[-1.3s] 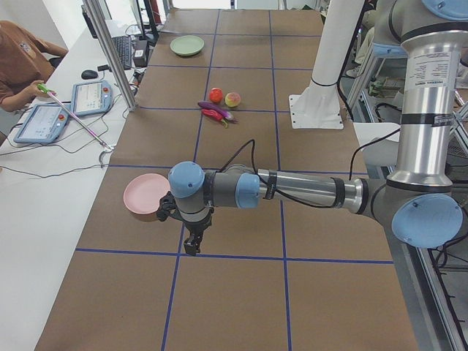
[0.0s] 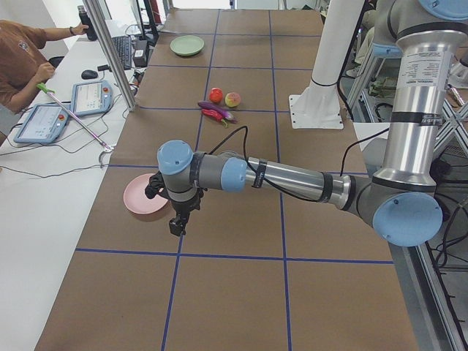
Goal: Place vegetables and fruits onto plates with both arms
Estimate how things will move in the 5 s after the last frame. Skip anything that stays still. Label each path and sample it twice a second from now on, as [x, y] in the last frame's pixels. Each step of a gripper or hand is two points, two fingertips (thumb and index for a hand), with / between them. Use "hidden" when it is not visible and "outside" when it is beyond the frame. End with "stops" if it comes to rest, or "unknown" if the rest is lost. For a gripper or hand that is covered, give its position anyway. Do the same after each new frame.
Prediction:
red chili pepper: [214, 116] hidden hidden hidden [214, 116] [214, 116] [214, 116] [214, 116] [214, 116] [210, 115] [200, 113]
black bottle: [88, 23] [72, 35] [57, 47] [42, 58] [41, 58] [40, 59] [41, 59] [42, 59] [43, 59] [41, 57] [35, 52]
hand (person's right) on the left: [51, 65]/[55, 70] [49, 65]/[55, 69] [47, 65]/[54, 69] [45, 64]/[54, 68] [45, 64]/[54, 67] [45, 64]/[53, 66] [45, 64]/[53, 66] [45, 65]/[53, 67] [45, 67]/[54, 67] [43, 65]/[52, 64] [37, 61]/[47, 58]
hand (person's left) on the right: [87, 28]/[87, 24] [70, 34]/[73, 32] [53, 41]/[59, 40] [36, 47]/[45, 48] [34, 47]/[43, 48] [33, 46]/[42, 48] [33, 45]/[41, 48] [34, 46]/[42, 49] [35, 46]/[42, 49] [38, 44]/[45, 49] [44, 41]/[52, 46]
robot's left gripper: [180, 225]/[194, 204] [169, 204]/[186, 186] [176, 181]/[189, 163] [189, 148]/[196, 131] [198, 122]/[202, 108] [199, 119]/[202, 106] [204, 120]/[206, 108] [206, 120]/[209, 109] [208, 119]/[210, 111] [212, 119]/[214, 112] [210, 116]/[210, 112]

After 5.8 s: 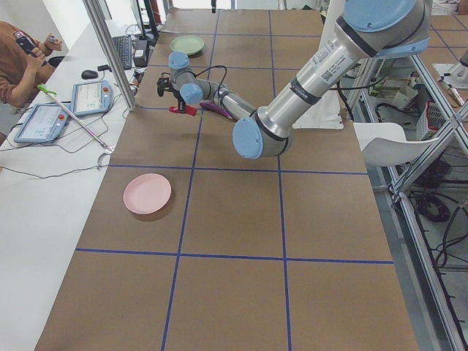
red chili pepper: [184, 110] [173, 121] [163, 132] [152, 143] [139, 168] [137, 180] [137, 192] [138, 194] stops
round red fruit: hidden hidden hidden [216, 95] [216, 95] [216, 95] [216, 95] [216, 95] [215, 93] [210, 82] [204, 68]
black bottle: [26, 45] [22, 34] [17, 22] [13, 12] [10, 8] [21, 27] [32, 47] [38, 55] [43, 62] stops
hand (person's right) on the left: [29, 54]/[39, 49] [23, 40]/[31, 34] [16, 26]/[22, 19] [9, 12]/[15, 5] [7, 9]/[13, 2] [19, 30]/[27, 25] [33, 53]/[42, 50] [38, 62]/[48, 61] [43, 70]/[53, 69] stops
hand (person's left) on the right: [53, 36]/[61, 42] [57, 39]/[65, 45] [61, 43]/[68, 47] [64, 46]/[72, 49] [64, 46]/[72, 49] [61, 46]/[69, 48] [56, 46]/[65, 48] [45, 45]/[53, 47] [35, 45]/[43, 47] stops
robot's left gripper: [182, 114]/[183, 109] [170, 121]/[171, 116] [163, 131]/[164, 126] [149, 148]/[150, 143] [136, 172]/[138, 167] [131, 187]/[133, 182] [132, 193]/[136, 187] [130, 194]/[138, 182] [129, 193]/[138, 181] [131, 180]/[139, 168] [147, 146]/[153, 132]
robot's right gripper: [214, 17]/[215, 13] [214, 36]/[217, 32] [214, 58]/[218, 52] [207, 75]/[213, 67] [202, 89]/[209, 81] [205, 95]/[212, 87] [207, 98]/[214, 89] [208, 99]/[215, 90] [211, 100]/[217, 91] [208, 95]/[214, 88] [197, 71]/[204, 64]

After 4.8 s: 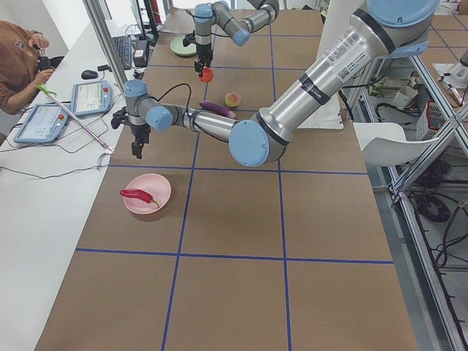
purple eggplant: [218, 110] [218, 110] [218, 110] [218, 110] [218, 110] [218, 110] [218, 110] [201, 103] [184, 107] [166, 112] [147, 143]
round red fruit: [206, 75] [200, 56] [194, 37] [191, 32] [189, 33] [187, 33] [187, 35] [188, 41] [189, 44] stops
black bottle: [44, 63] [42, 62] [39, 62] [44, 54] [50, 45] [60, 36] [91, 23] stops
hand (person's left) on the right: [34, 45]/[42, 47] [35, 47]/[43, 50] [35, 50]/[43, 53] [40, 47]/[48, 48] [47, 42]/[55, 40] [58, 36]/[64, 31] [89, 24]/[88, 20] [91, 25]/[88, 20] outside outside outside
robot's left gripper: [139, 159]/[146, 146] [169, 124]/[173, 110] [197, 104]/[199, 92] [204, 108]/[205, 96] [206, 111]/[208, 99] [210, 113]/[212, 101] [209, 110]/[210, 104] [194, 102]/[195, 97] [178, 103]/[180, 97] [156, 113]/[158, 107] [133, 142]/[137, 137]
robot's right gripper: [201, 80]/[208, 73] [192, 55]/[197, 50] [190, 40]/[194, 34] [188, 36]/[191, 29] [185, 38]/[187, 31] [185, 38]/[187, 31] [185, 41]/[187, 34] [186, 46]/[188, 39] [189, 51]/[190, 43] [185, 49]/[187, 39] [185, 46]/[188, 38]

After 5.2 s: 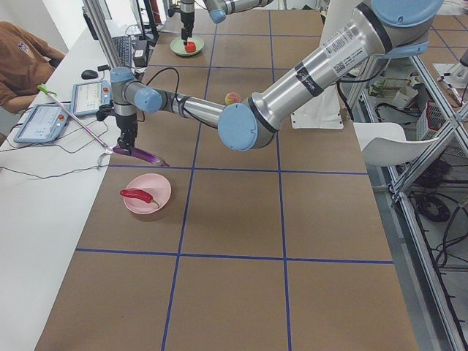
purple eggplant: [140, 155] [144, 173] [148, 182] stops
yellow-pink peach: [233, 99] [233, 99] [233, 99] [233, 99] [233, 99] [233, 99] [233, 99] [231, 96] [225, 85] [219, 74] [211, 61]
robot's left gripper: [129, 153]/[133, 149] [133, 174]/[136, 170] [138, 180]/[142, 176] [134, 181]/[143, 174] [130, 174]/[141, 164] [138, 158]/[148, 147] [146, 155]/[157, 143] [150, 157]/[161, 145] [159, 163]/[170, 150] [181, 166]/[191, 151] [193, 174]/[203, 158]
robot's right gripper: [186, 47]/[190, 40] [191, 52]/[197, 46] [198, 59]/[205, 53] [209, 69]/[215, 63] [220, 82]/[225, 75] [223, 96]/[229, 87] [227, 103]/[232, 93] [229, 106]/[234, 96] [229, 104]/[233, 96] [221, 88]/[227, 80] [209, 65]/[213, 58]

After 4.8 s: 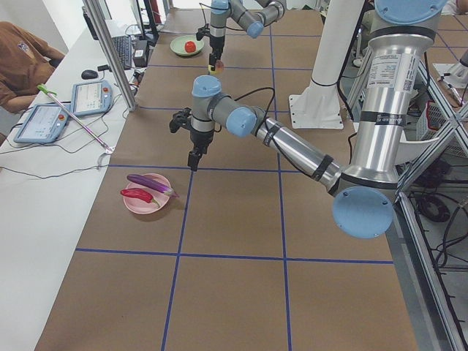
yellow-pink peach: [216, 67] [202, 50] [187, 32] [183, 29] [183, 33] [183, 38] stops
robot's left gripper: [193, 170]/[202, 154] [190, 183]/[202, 168] [193, 196]/[205, 179] [194, 197]/[206, 181] [194, 198]/[206, 181] [194, 198]/[206, 182] [194, 199]/[206, 183] [195, 202]/[207, 185] [198, 213]/[212, 194] [200, 238]/[215, 216] [204, 249]/[218, 226]
robot's right gripper: [213, 74]/[218, 66] [202, 50]/[204, 43] [188, 35]/[188, 27] [182, 34]/[183, 26] [184, 41]/[184, 33] [185, 44]/[185, 35] [183, 38]/[183, 29] [191, 18]/[190, 10] [214, 6]/[214, 1] [230, 5]/[231, 2] [234, 7]/[236, 4]

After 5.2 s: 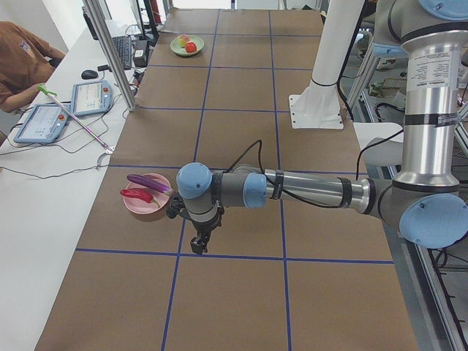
hand (person's right) on the left: [42, 84]/[45, 87] [25, 78]/[30, 89] [38, 83]/[48, 93] [42, 84]/[53, 94] [42, 83]/[52, 94] [42, 82]/[51, 94] [41, 82]/[49, 93] stops
robot's left gripper: [205, 250]/[218, 227] [205, 251]/[217, 227] [205, 251]/[218, 227] [206, 252]/[218, 228] [207, 253]/[218, 228] [207, 255]/[217, 230] [207, 257]/[217, 232] [206, 257]/[216, 232] [205, 255]/[213, 230] [204, 252]/[209, 227] [204, 252]/[208, 226]

